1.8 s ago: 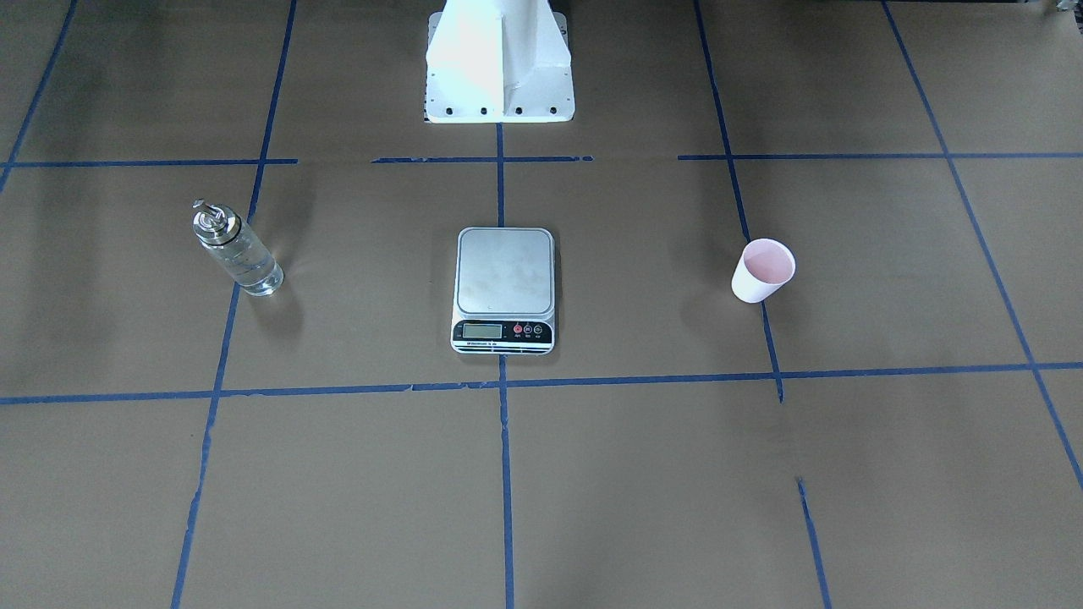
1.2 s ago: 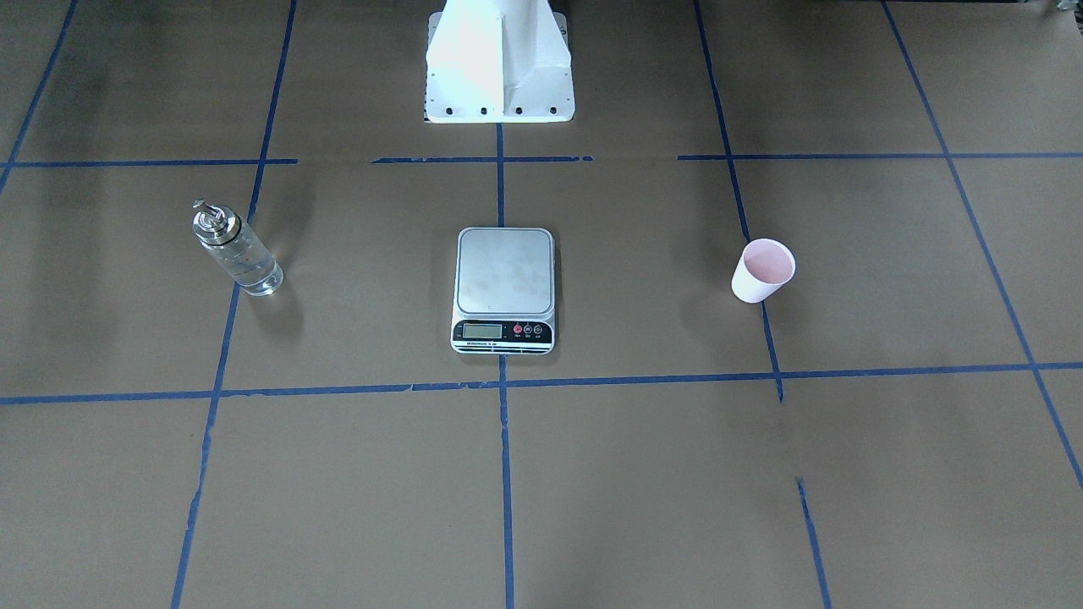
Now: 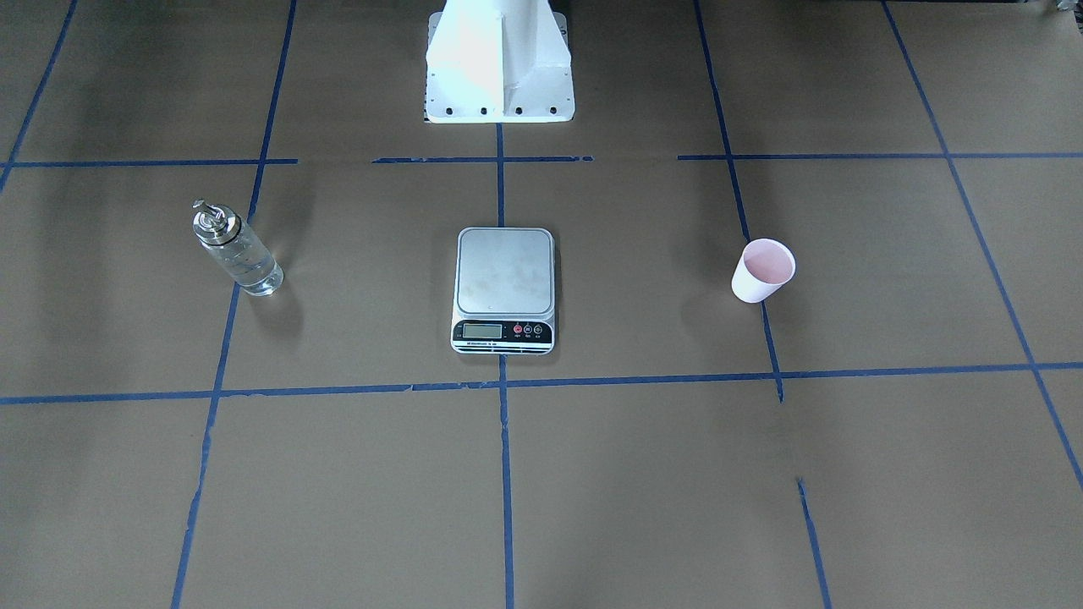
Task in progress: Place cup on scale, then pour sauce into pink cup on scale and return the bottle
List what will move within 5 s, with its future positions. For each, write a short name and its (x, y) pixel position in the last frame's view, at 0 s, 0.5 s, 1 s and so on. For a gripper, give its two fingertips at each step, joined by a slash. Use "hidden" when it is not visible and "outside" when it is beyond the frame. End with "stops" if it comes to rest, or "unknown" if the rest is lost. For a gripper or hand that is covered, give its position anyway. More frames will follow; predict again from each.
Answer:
pink cup: (763, 271) (763, 271) (763, 271) (763, 271) (763, 271) (762, 271) (751, 269) (739, 268) (672, 268) (570, 269) (509, 267)
right gripper: outside outside (885, 242)/(946, 259) (864, 248)/(918, 261) (824, 260)/(867, 266) (786, 270)/(817, 270) (774, 266)/(795, 267) (763, 262)/(774, 264) (696, 261)/(702, 263) (593, 263)/(600, 263) (527, 262)/(543, 262)

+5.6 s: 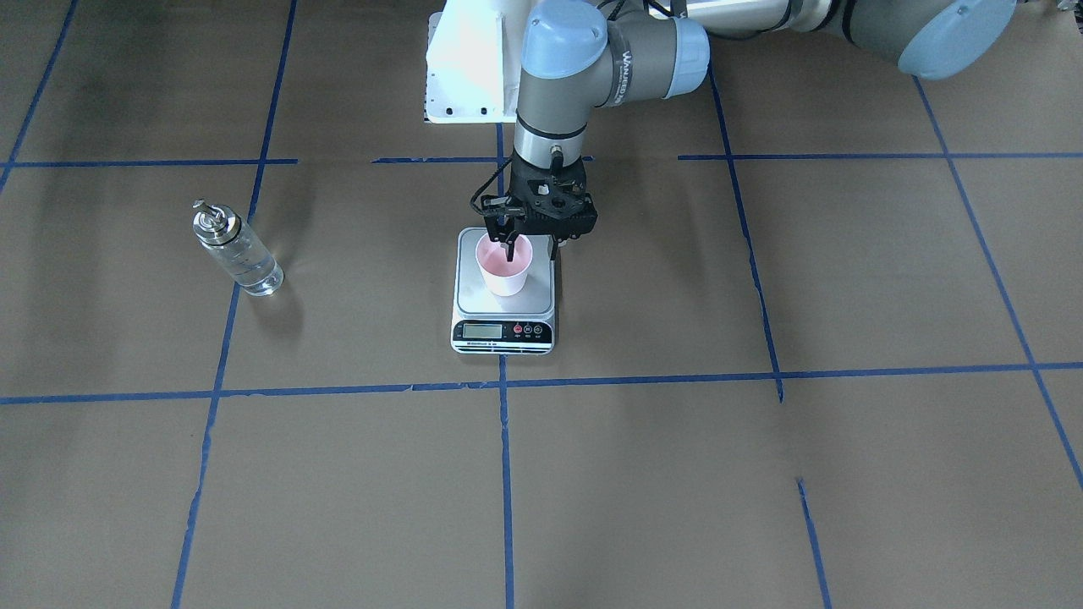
left gripper: outside outside (44, 140)/(124, 118) (147, 130)/(223, 113) (214, 125)/(287, 115) (256, 136)/(326, 130) (251, 178)/(319, 169) (236, 211)/(305, 201) (213, 230)/(286, 223) (206, 245)/(277, 241) (205, 256)/(269, 250)
right gripper: (509, 257)/(553, 255) (688, 245)/(755, 251) (866, 232)/(957, 247) outside outside outside outside outside outside outside outside

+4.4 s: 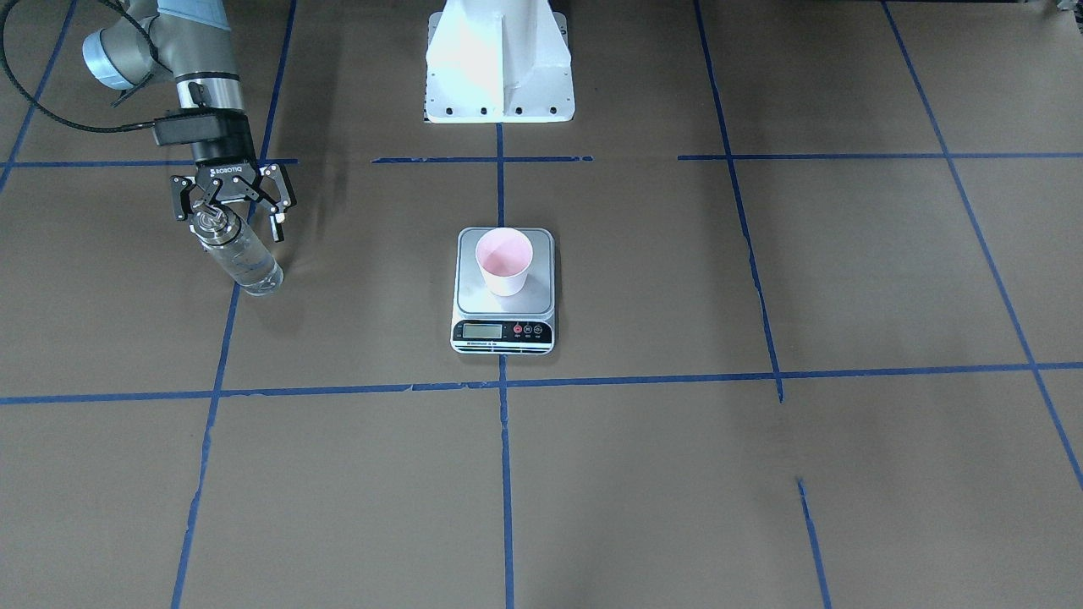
clear glass bottle with metal spout: (239, 250) (239, 250) (234, 251) (230, 253) (247, 255) (257, 260) (302, 263) (348, 267) (371, 267) stops
left gripper: (206, 242)/(279, 239) (205, 253)/(271, 248) (201, 262)/(261, 255) (199, 265)/(258, 259) (218, 269)/(279, 262) (230, 273)/(291, 268) (287, 268)/(336, 273) (345, 265)/(380, 277) (377, 264)/(399, 279) (384, 261)/(397, 278) (387, 261)/(394, 276)

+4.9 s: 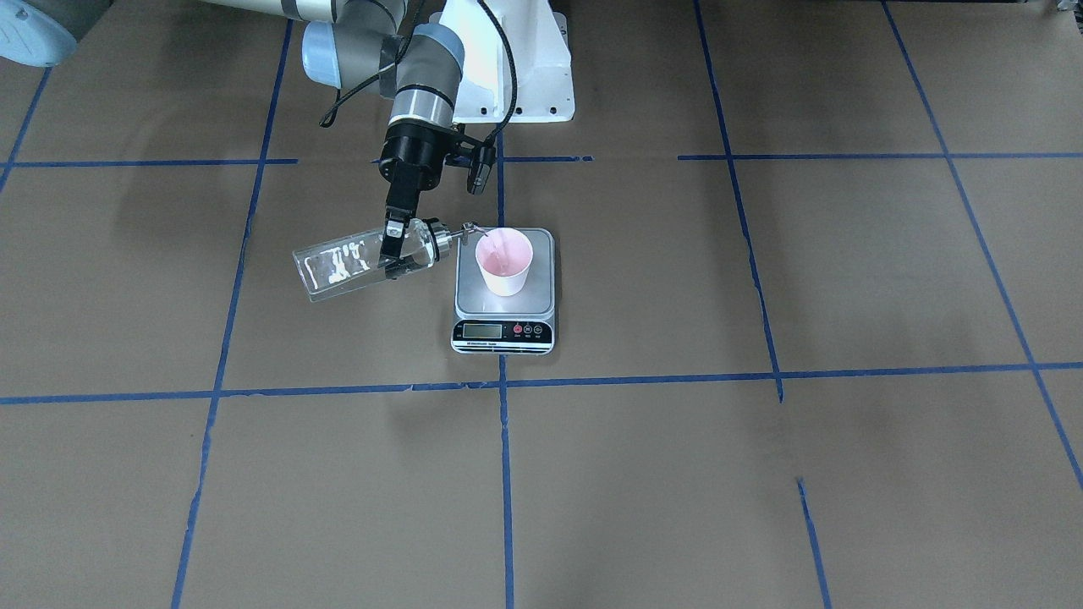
left gripper: (387, 261)/(394, 276) (387, 261)/(394, 276) (387, 261)/(394, 276) (387, 261)/(394, 276) (387, 261)/(394, 276) (387, 261)/(395, 276) (387, 261)/(402, 276) (386, 261)/(409, 276) (385, 261)/(417, 276) (377, 262)/(424, 270) (354, 254)/(412, 255)

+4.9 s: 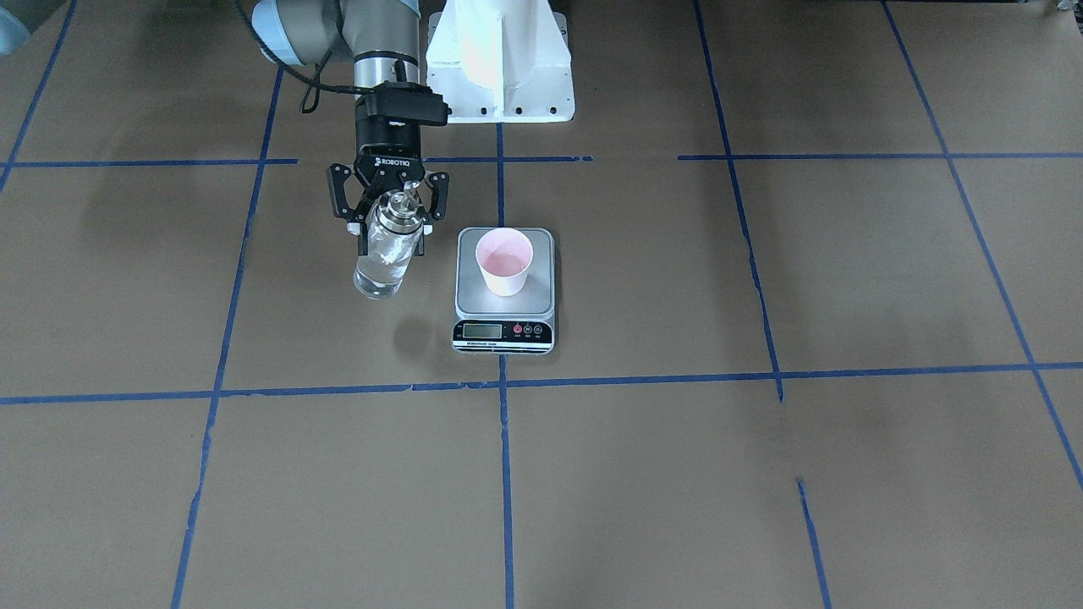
clear glass bottle with metal spout: (389, 242) (335, 242) (284, 243) (265, 250) (246, 258) stops
left gripper: (362, 254)/(420, 255) (307, 254)/(365, 254) (254, 254)/(313, 253) (235, 261)/(292, 260) (215, 268)/(272, 266) (208, 271)/(265, 269) (207, 272)/(266, 270) (207, 272)/(267, 270) (205, 270)/(271, 268) (201, 267)/(276, 264) (212, 248)/(285, 243)

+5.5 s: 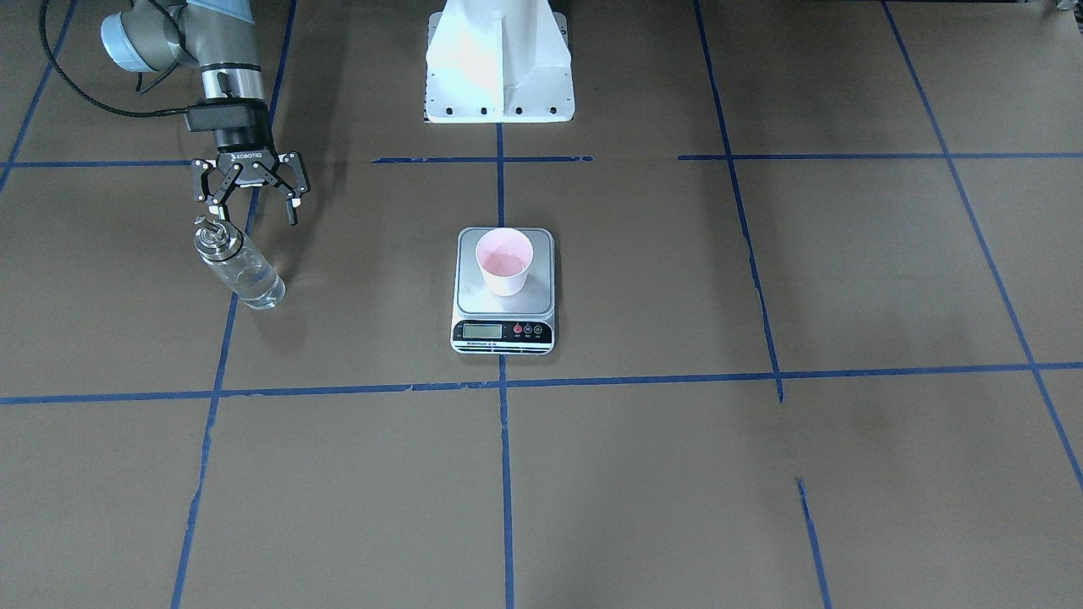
left gripper: (223, 228)/(294, 223) (182, 211)/(251, 200) (60, 250)/(109, 235) outside outside outside outside outside outside outside outside

